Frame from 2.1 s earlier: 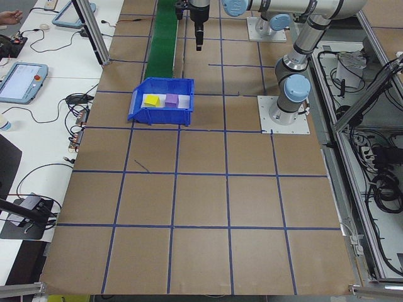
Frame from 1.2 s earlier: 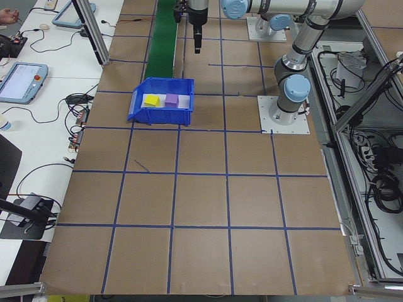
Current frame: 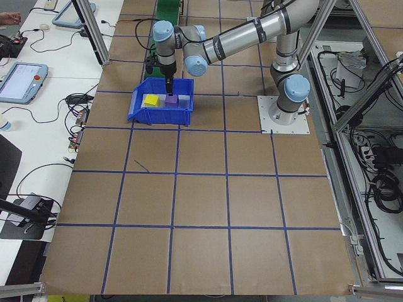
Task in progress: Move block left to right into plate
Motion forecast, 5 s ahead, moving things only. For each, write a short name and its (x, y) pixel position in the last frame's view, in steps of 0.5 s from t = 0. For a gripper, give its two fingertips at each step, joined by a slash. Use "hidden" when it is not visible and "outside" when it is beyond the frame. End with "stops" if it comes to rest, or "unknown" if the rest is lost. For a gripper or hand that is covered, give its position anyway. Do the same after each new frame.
purple block: (171, 101) (171, 101) (170, 98) (166, 90) (161, 82) (159, 74) (158, 67) (158, 61) (159, 67) (160, 64) (160, 60)
robot's left gripper: (171, 95)/(171, 82) (167, 100)/(171, 88) (169, 105)/(173, 93) (174, 107)/(175, 101) (168, 100)/(169, 94) (160, 74)/(162, 69) (163, 60)/(166, 55) (159, 68)/(163, 58) (159, 72)/(164, 59) (155, 69)/(159, 57) (148, 85)/(153, 72)

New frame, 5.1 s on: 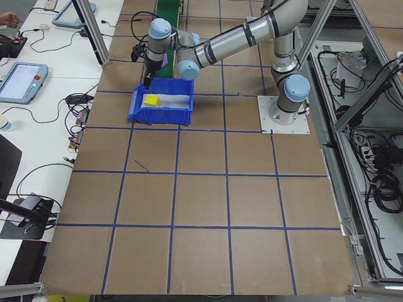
purple block: (161, 60) hidden hidden (162, 47) (162, 44) (162, 42) hidden hidden hidden (164, 28) (165, 25)
yellow block: (152, 102) (152, 102) (151, 102) (150, 97) (147, 75) (146, 61) (150, 61) (155, 62) (158, 60) (159, 56) (159, 53)
robot's left gripper: (147, 88)/(152, 76) (148, 100)/(155, 88) (150, 104)/(154, 97) (145, 99)/(148, 94) (137, 73)/(140, 68) (146, 60)/(148, 54) (154, 66)/(158, 53) (154, 67)/(158, 54) (162, 65)/(167, 53) (189, 56)/(192, 44) (194, 53)/(196, 40)
robot's right gripper: outside outside outside (171, 3)/outside (169, 6)/(173, 3) stops

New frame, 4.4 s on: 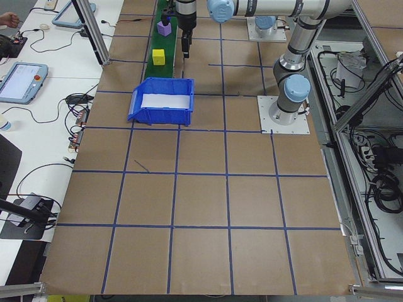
purple block: (164, 28) (165, 25) (165, 22) (165, 19) (165, 17) (165, 14) (166, 11) (167, 9) (167, 6) (168, 4) hidden
yellow block: (159, 57) (159, 53) (160, 50) (160, 46) (161, 43) (161, 40) (161, 37) (162, 34) (163, 30) (163, 27) (164, 24)
robot's left gripper: (186, 57)/(188, 45) (194, 53)/(195, 40) (193, 52)/(195, 39) (194, 52)/(196, 40) (193, 53)/(195, 40) (193, 53)/(196, 40) (194, 52)/(196, 39) (194, 53)/(196, 40) (194, 57)/(196, 45) (195, 60)/(197, 48) (187, 60)/(190, 48)
robot's right gripper: (169, 6)/(172, 3) (169, 6)/(172, 3) (168, 6)/(172, 3) (168, 6)/(172, 3) (168, 6)/(172, 4) (168, 7)/(172, 4) (164, 7)/(169, 4) (163, 8)/(168, 5) (164, 10)/(168, 8) (168, 11)/(169, 10) outside

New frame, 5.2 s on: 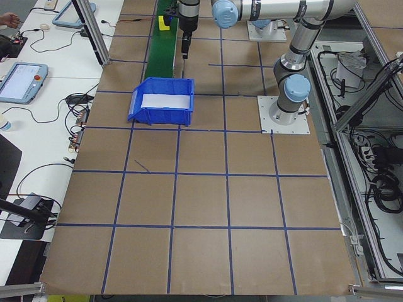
yellow block: (164, 23) (165, 20) (165, 16) (165, 14) (166, 11) (166, 8) (167, 6) (167, 3) hidden hidden hidden
robot's left gripper: (185, 58)/(188, 46) (186, 68)/(188, 56) (179, 63)/(182, 51) (180, 55)/(183, 43) (188, 52)/(191, 40) (193, 51)/(196, 38) stops
robot's right gripper: outside outside outside outside outside outside outside (165, 1)/outside (168, 6)/(169, 3) (170, 7)/(170, 5) outside

